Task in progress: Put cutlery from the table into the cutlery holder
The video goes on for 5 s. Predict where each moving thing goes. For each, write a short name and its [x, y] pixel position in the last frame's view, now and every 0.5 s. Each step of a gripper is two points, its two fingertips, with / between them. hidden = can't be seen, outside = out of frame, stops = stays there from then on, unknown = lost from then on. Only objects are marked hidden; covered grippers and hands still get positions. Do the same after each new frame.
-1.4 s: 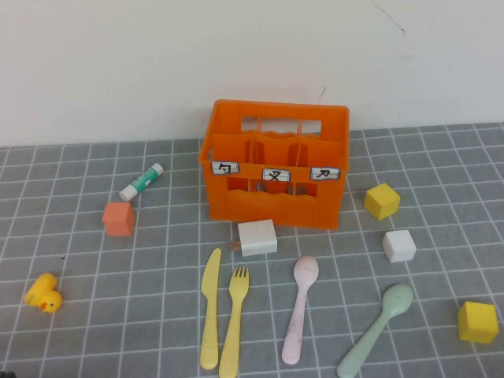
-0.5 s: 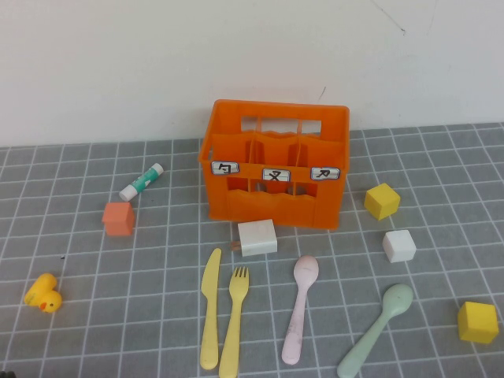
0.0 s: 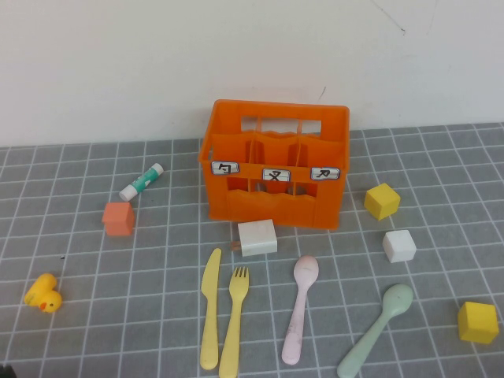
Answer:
robot's left gripper: outside outside outside outside [59, 358]/[59, 358] [116, 304]/[116, 304] [150, 252]/[150, 252] [193, 305]/[214, 309] [201, 310]/[226, 313] [202, 310]/[209, 311] [201, 309]/[208, 310]

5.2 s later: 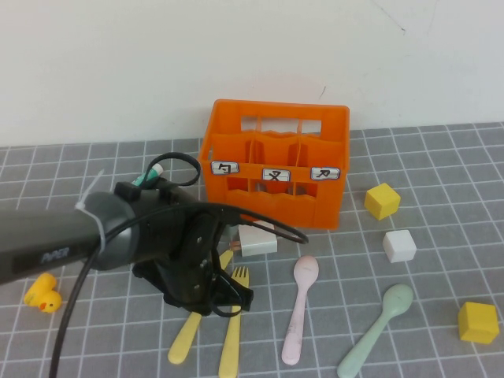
yellow plastic knife: [200, 308] [205, 311] [211, 314] [214, 316] [214, 316] [215, 285] [216, 254] [258, 86] [301, 63] [322, 115] [326, 159]
robot's left gripper: [199, 306]/[206, 308] [197, 255]/[204, 257] [196, 260]/[196, 260] [201, 293]/[218, 298] [201, 313]/[222, 320] [206, 312]/[213, 315] [205, 268]/[213, 270] [260, 65]/[269, 65] [301, 65]/[308, 65] [318, 113]/[325, 114] [311, 113]/[330, 120]

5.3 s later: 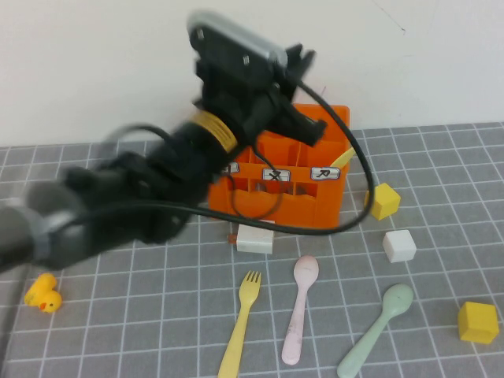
robot's left gripper: [299, 53]/[306, 56] [98, 35]/[99, 35] outside outside outside outside outside outside outside outside [106, 200]/[106, 200]

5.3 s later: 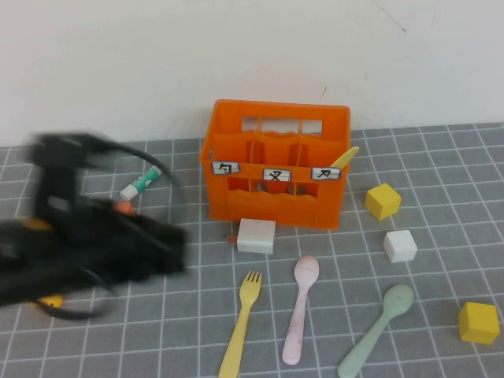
yellow plastic fork: [240, 326] [240, 326] [240, 326] [240, 326] [239, 326] [238, 326] [238, 312] [245, 229] [238, 154] [227, 86] [224, 35]
robot's left gripper: [187, 240]/[187, 240] [244, 310]/[244, 310] [246, 301]/[252, 303] [235, 300]/[261, 308] [238, 299]/[262, 307] [245, 299]/[262, 305] [243, 287]/[261, 292] [245, 199]/[265, 205] [251, 107]/[271, 110] outside outside

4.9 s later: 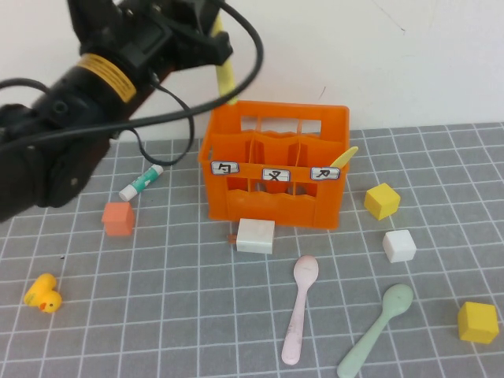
yellow plastic fork: [218, 31] [250, 47] [257, 54] [258, 71] [254, 101] [257, 109] [261, 122] [266, 149] [271, 175] [276, 183] [276, 183]
robot's left gripper: outside [241, 21]/[258, 23] [254, 28]/[270, 33] [256, 46]/[272, 51] [249, 83]/[264, 87] [251, 89]/[268, 96] [257, 79]/[275, 88] [258, 89]/[280, 101] [248, 89]/[265, 98] [185, 21]/[186, 21] [105, 39]/[106, 40]

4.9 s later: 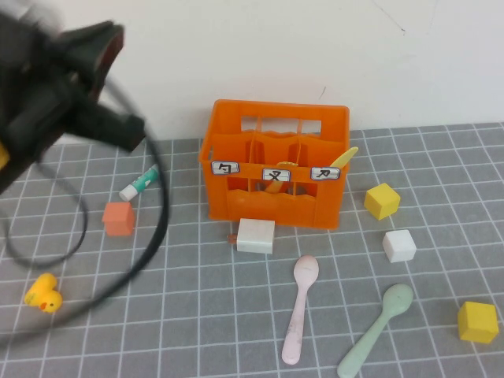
robot's left gripper: [124, 35]/[125, 35] [3, 96]/[4, 96] outside outside outside outside outside outside outside outside outside

